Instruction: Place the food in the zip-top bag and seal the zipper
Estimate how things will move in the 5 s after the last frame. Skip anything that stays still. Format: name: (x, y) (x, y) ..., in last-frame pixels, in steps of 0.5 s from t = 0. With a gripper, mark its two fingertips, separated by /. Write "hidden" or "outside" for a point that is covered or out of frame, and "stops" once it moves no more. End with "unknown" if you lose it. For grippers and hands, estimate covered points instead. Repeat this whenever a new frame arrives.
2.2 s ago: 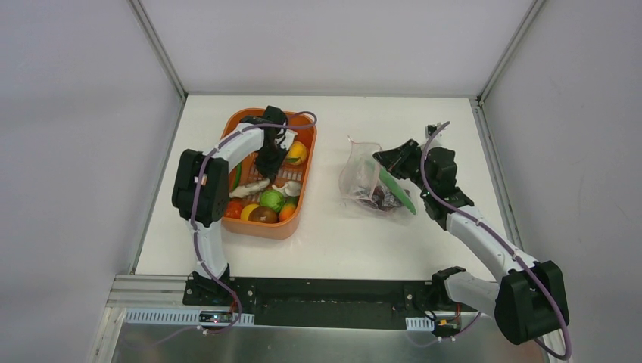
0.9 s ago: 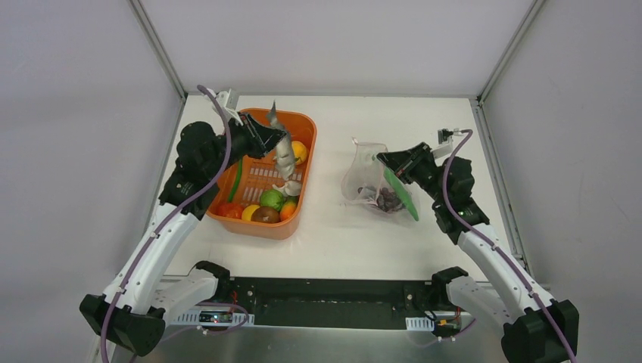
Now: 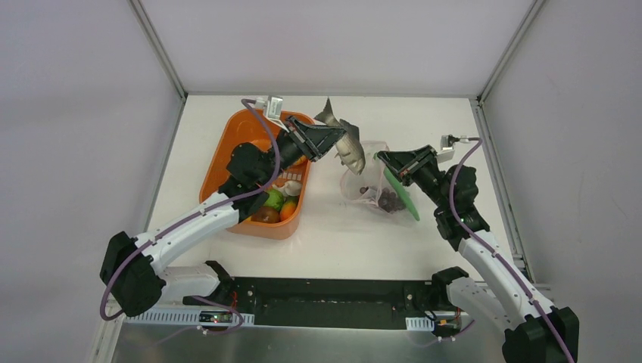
clear zip-top bag: (375, 185) (375, 183) (374, 182) (374, 182) (374, 183) (373, 183) (376, 180) (379, 180) (378, 184) (369, 173) (357, 157)
grey toy fish: (345, 138) (354, 149) (360, 160) (361, 165) (361, 169) (362, 171) (367, 165) (371, 165) (371, 173) (362, 172) (349, 176)
long green toy cucumber: (401, 194) (393, 195) (386, 197) (388, 197) (388, 199) (388, 201) (388, 199) (389, 199) (391, 201) (391, 200) hidden
purple toy grapes: (388, 201) (380, 201) (371, 201) (373, 201) (371, 202) (371, 204) (370, 202) (372, 202) (376, 206) (360, 195) (335, 177)
robot's left gripper: (343, 126)/(344, 126) (360, 137)/(361, 138) (355, 141)/(369, 152) (355, 140)/(370, 153) (364, 147)/(377, 164) (367, 151)/(376, 161) (371, 149)/(374, 152) (334, 144)/(354, 158) (354, 169)/(362, 174) (354, 147)/(354, 147) (362, 149)/(362, 149)
robot's right gripper: (379, 152)/(379, 152) (381, 145)/(381, 146) (382, 143)/(382, 143) (384, 142)/(384, 143) (381, 145)/(381, 146) (380, 146)/(380, 147) (380, 147)/(380, 148) (394, 140)/(394, 141) (388, 144)/(388, 145) (396, 140)/(397, 141) (383, 148)/(383, 148)

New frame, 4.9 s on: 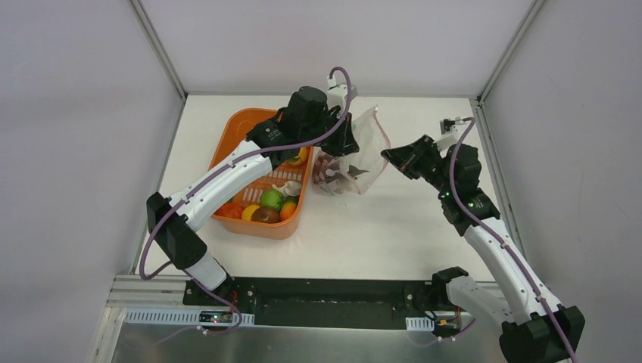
clear zip-top bag: (353, 157) (370, 173) (376, 185) stops
grey toy fish: (344, 174) (367, 192) (376, 203) stops
yellow toy pepper: (296, 153) (296, 153) (296, 153) (296, 153) (296, 154) (297, 155) (296, 158) (292, 157) (309, 153) (334, 156) (350, 164)
purple toy grapes: (327, 172) (369, 195) (385, 204) stops
robot's left gripper: (360, 148)/(360, 148) (355, 155)/(356, 156) (321, 154)/(340, 158) (273, 141)/(301, 140) (274, 150)/(299, 146) (287, 148)/(306, 144) (289, 152)/(305, 147) (284, 156)/(300, 152) (282, 139)/(298, 137) (336, 146)/(349, 155) (352, 162)/(365, 172)

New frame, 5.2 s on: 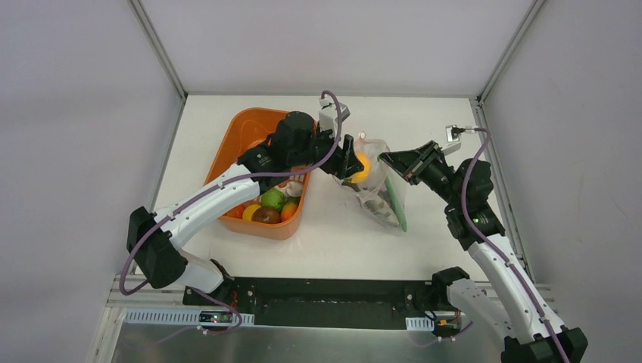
clear zip-top bag: (373, 183) (371, 185) (369, 186) (365, 187) (362, 187) (361, 186) (359, 186) (362, 185) (364, 187) stops
grey toy fish: (373, 204) (369, 204) (366, 204) (361, 204) (358, 203) (356, 201) (355, 199) (357, 199) (359, 202) stops
yellow toy pepper: (357, 167) (365, 174) (371, 181) (368, 182) (364, 181) (359, 179) (355, 177) (362, 176) (363, 179) (358, 182) (356, 183)
round green toy cabbage: (273, 201) (273, 201) (273, 201) (273, 201) (273, 201) (272, 201) (272, 201) (271, 198) (271, 191) (279, 179) (319, 169)
long green toy cucumber: (394, 198) (389, 200) (386, 203) (385, 203) (382, 202) stops
purple toy grapes: (382, 205) (377, 204) (374, 205) (371, 208) (367, 208) (362, 207) (358, 206) (360, 206) (364, 208) stops
robot's left gripper: (349, 156)/(364, 166) (358, 156)/(374, 165) (357, 155)/(376, 167) (315, 147)/(341, 163) (263, 173)/(293, 178) (256, 185)/(285, 188) (262, 198)/(289, 200) (266, 201)/(282, 202) (264, 191)/(281, 191) (270, 180)/(287, 180) (311, 165)/(323, 169)
robot's right gripper: (381, 154)/(382, 154) (380, 153)/(380, 154) (382, 153)/(382, 153) (381, 157)/(382, 157) (378, 162)/(378, 162) (373, 159)/(373, 159) (372, 155)/(372, 155) (375, 153)/(376, 153) (379, 159)/(379, 159) (377, 164)/(377, 164) (374, 164)/(374, 164)

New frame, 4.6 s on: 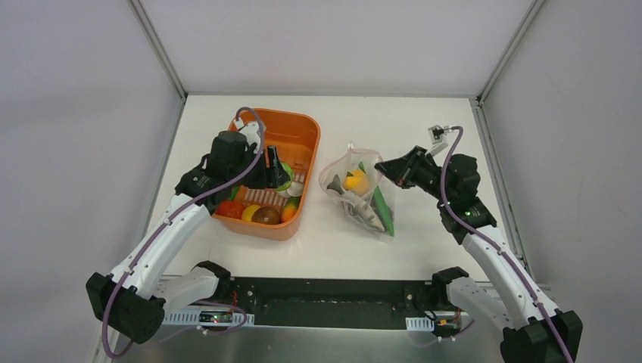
clear zip-top bag: (360, 191) (360, 191) (364, 191) (365, 191) (364, 191) (363, 193) (360, 197) (358, 201) (364, 195) (379, 185) (374, 185)
grey toy fish: (356, 205) (357, 205) (362, 208) (364, 209) (365, 209) (362, 211) (356, 214) (350, 217) (353, 209) (376, 206) (377, 213)
yellow toy pepper: (357, 183) (356, 183) (362, 186) (364, 186) (365, 185) (362, 188) (354, 196) (347, 205) (363, 196) (379, 185) (371, 183)
round green toy cabbage: (280, 176) (326, 168) (345, 176) (353, 182) (354, 186) (358, 192) (364, 201) (370, 210) (376, 206) (370, 192) (358, 184)
long green toy cucumber: (379, 202) (379, 202) (381, 202) (383, 202) (384, 202) (378, 202) (363, 201) (348, 200) (353, 200) (381, 190) (386, 191)
purple toy grapes: (363, 212) (363, 212) (366, 214) (367, 215) (368, 215) (361, 213) (346, 207) (330, 201) (337, 203) (371, 211) (374, 217)
robot's left gripper: (273, 176)/(289, 176) (321, 165)/(332, 170) (345, 172)/(357, 179) (338, 175)/(352, 183) (345, 167)/(365, 182) (341, 163)/(361, 183) (297, 155)/(325, 171) (277, 164)/(306, 175) stops
robot's right gripper: (376, 164)/(376, 164) (373, 164)/(373, 164) (374, 162)/(374, 162) (372, 165)/(372, 165) (372, 165)/(372, 165) (392, 154)/(392, 154) (389, 150)/(389, 150) (395, 134)/(395, 134) (385, 154)/(385, 154) (399, 144)/(399, 144) (396, 144)/(396, 144)

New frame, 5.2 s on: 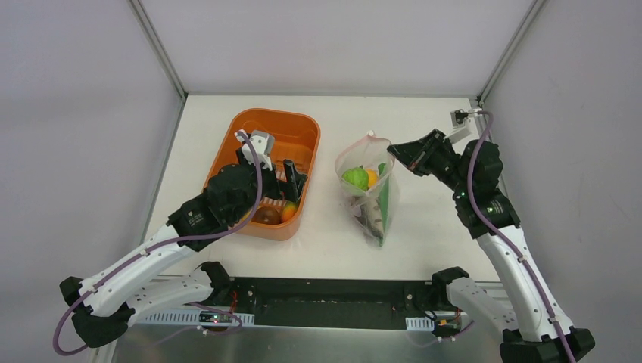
clear zip-top bag: (367, 185) (366, 188) (365, 190) (365, 191) (365, 191) (360, 189) (351, 185) stops
grey toy fish: (369, 216) (369, 215) (369, 215) (369, 215) (369, 215) (365, 207) (358, 193) (358, 193) (358, 193) (359, 195) (360, 197)
yellow toy pepper: (367, 180) (365, 180) (362, 181) (361, 181) (361, 181) (356, 182) (346, 183) (346, 183) (346, 183) hidden hidden
round green toy cabbage: (355, 180) (354, 184) (353, 188) (352, 190) (352, 190) (346, 187) (334, 183) stops
green and orange toy mango: (290, 210) (290, 210) (290, 210) (290, 210) (291, 207) (289, 200) (285, 196) hidden hidden hidden (267, 175)
purple toy grapes: (367, 221) (367, 219) (366, 218) (366, 218) (366, 218) (361, 215) (353, 211) stops
brown toy kiwi: (266, 217) (266, 217) (266, 217) (266, 217) (268, 217) (274, 216) (279, 211) (286, 205) stops
robot's left gripper: (276, 165)/(307, 174) (272, 166)/(303, 174) (241, 182)/(272, 180) (247, 194)/(278, 195) (259, 206)/(287, 209) (275, 210)/(298, 211) (274, 199)/(289, 200) (264, 180)/(279, 180) (260, 184)/(275, 184) (256, 185)/(271, 184) (261, 184)/(276, 183)
robot's right gripper: (389, 147)/(389, 147) (386, 148)/(386, 148) (384, 154)/(384, 154) (384, 154)/(384, 154) (383, 154)/(384, 154) (383, 155)/(384, 155) (382, 154)/(383, 154) (374, 151)/(376, 152) (322, 136)/(341, 138) (324, 144)/(332, 142) (339, 149)/(339, 149)

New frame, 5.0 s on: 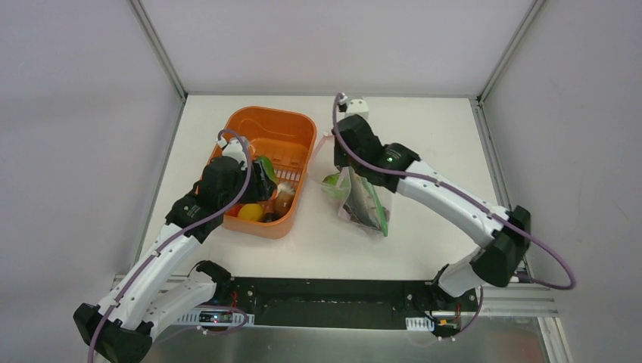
grey toy fish: (360, 198) (362, 204) (364, 205) (366, 206) (364, 209) (362, 212) stops
green and orange toy mango: (267, 175) (294, 136) (326, 158) (338, 178) (347, 182) (352, 180) (356, 180) (358, 180) (357, 181) stops
robot's left gripper: (260, 184)/(274, 184) (290, 143)/(300, 143) (327, 166)/(338, 169) (329, 180)/(342, 185) (314, 175)/(336, 190) (263, 181)/(294, 187) (245, 186)/(276, 187) (239, 198)/(270, 199) (242, 207)/(271, 211) (247, 208)/(265, 212) (249, 202)/(263, 204)
robot's right gripper: (338, 148)/(338, 148) (339, 153)/(339, 153) (348, 157)/(348, 157) (349, 160)/(349, 160) (361, 160)/(361, 160) (361, 159)/(361, 159) (364, 160)/(365, 160) (366, 160)/(367, 160) (366, 161)/(366, 160) stops

